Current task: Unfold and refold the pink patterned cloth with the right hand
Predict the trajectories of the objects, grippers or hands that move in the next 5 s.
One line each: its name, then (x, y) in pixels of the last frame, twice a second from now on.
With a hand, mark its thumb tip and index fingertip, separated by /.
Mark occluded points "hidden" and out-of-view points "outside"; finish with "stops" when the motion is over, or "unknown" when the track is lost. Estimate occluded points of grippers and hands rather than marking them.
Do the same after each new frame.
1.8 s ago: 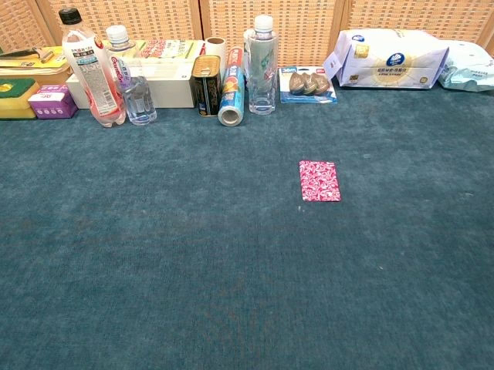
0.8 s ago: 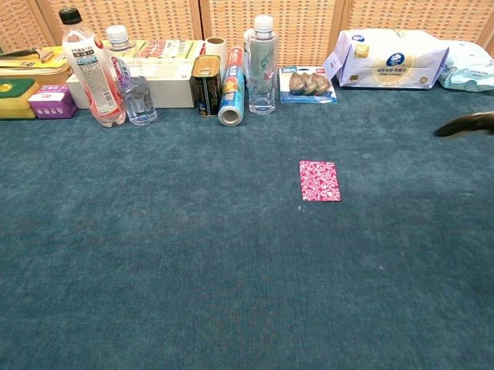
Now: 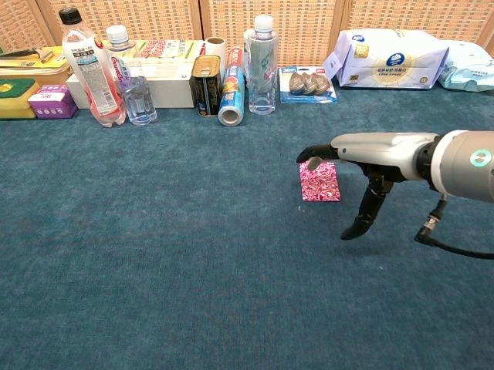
pink patterned card: (320, 181) (320, 182) (320, 187) (318, 205) (316, 225) stops
pink patterned card: (320, 181) (320, 181) (320, 182) (320, 184) (320, 187) (320, 187) (320, 187) (319, 185) (309, 182) (290, 181) (271, 183)
right robot hand: (342, 237)/(297, 161) (351, 250)/(304, 174) (359, 266)/(308, 188) (367, 292)/(306, 210) (376, 319)/(302, 229) (367, 292)/(296, 202) (365, 259)/(310, 181) (360, 246)/(314, 175) (344, 243)/(302, 173) (321, 243)/(282, 173) (300, 246)/(264, 177)

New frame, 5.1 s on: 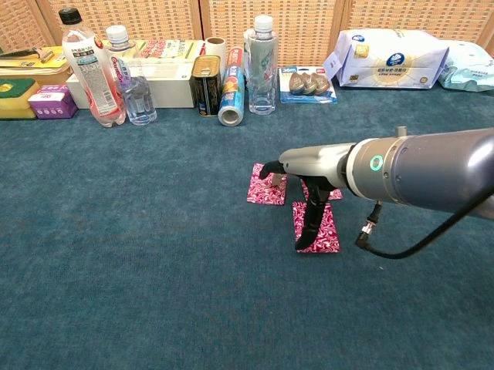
right robot hand: (296, 247)/(260, 177) (296, 240)/(257, 166) (294, 207)/(272, 137) (285, 211)/(279, 144) (289, 207)/(284, 142) (283, 211)/(281, 149) (276, 218)/(278, 156) (271, 217)/(273, 161) (262, 214)/(267, 163) (256, 213)/(262, 169) (255, 205)/(261, 170)

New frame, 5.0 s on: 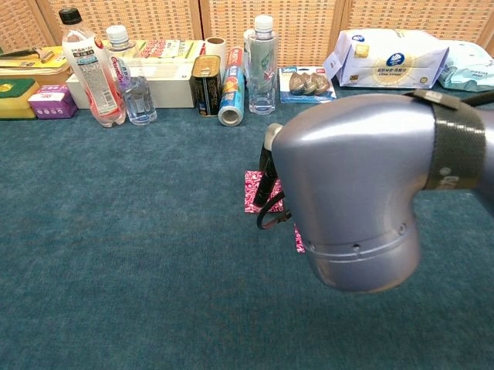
pink patterned card: (263, 192) (263, 192) (263, 192) (263, 192) (263, 192) (264, 191) (262, 190) (259, 189) (273, 174) (303, 174) (317, 183)
right robot hand: (255, 205)/(261, 170) (253, 211)/(259, 175) (255, 212)/(259, 153) (261, 212)/(264, 151) (260, 215)/(263, 163) (261, 214)/(263, 169) (260, 211)/(262, 170) (256, 208)/(259, 170) (274, 194)/(274, 155) (305, 192)/(304, 156) (321, 200)/(320, 164)

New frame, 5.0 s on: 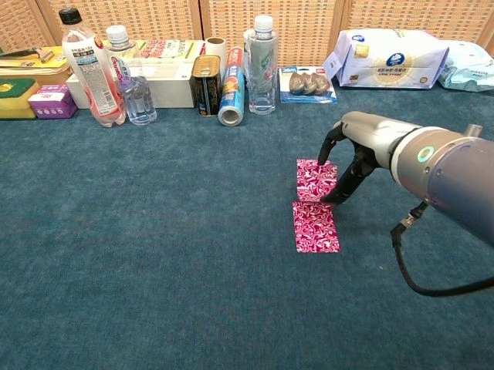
pink patterned card: (317, 183) (316, 205) (310, 211) (310, 214) (318, 216) (321, 219) (322, 220) (320, 222) (320, 226) stops
right robot hand: (321, 200)/(320, 164) (322, 223)/(319, 185) (315, 229)/(311, 192) (315, 231)/(310, 194) (325, 235)/(320, 194) (329, 242)/(321, 195) (330, 245)/(320, 195) (326, 244)/(318, 193) (324, 240)/(317, 189) (328, 215)/(324, 168) (322, 203)/(320, 159)

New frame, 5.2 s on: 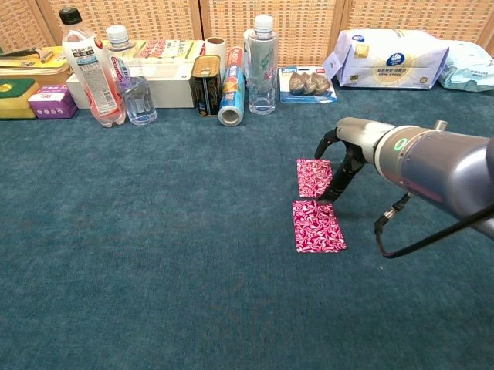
right robot hand: (317, 201)/(316, 158) (306, 198)/(307, 153) (305, 195)/(304, 149) (307, 198)/(305, 152) (310, 200)/(308, 153) (310, 201)/(308, 154) (309, 201)/(308, 155) (308, 201)/(307, 158) (310, 202)/(309, 160) (312, 202)/(311, 160) (313, 199)/(310, 156)

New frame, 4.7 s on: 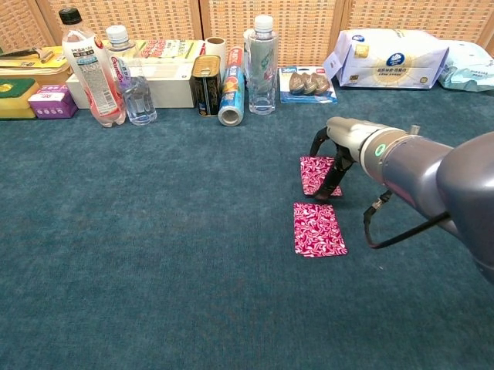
pink patterned card: (320, 176) (319, 176) (317, 182) (317, 197) (319, 212) (322, 222) (322, 227) (324, 223) (321, 227) stops
right robot hand: (314, 198)/(312, 156) (313, 199)/(308, 156) (312, 206)/(305, 160) (312, 222)/(304, 174) (314, 238)/(305, 188) (318, 248)/(308, 197) (320, 253)/(308, 202) (320, 251)/(309, 199) (318, 251)/(306, 194) (323, 230)/(306, 168) (342, 198)/(319, 130)

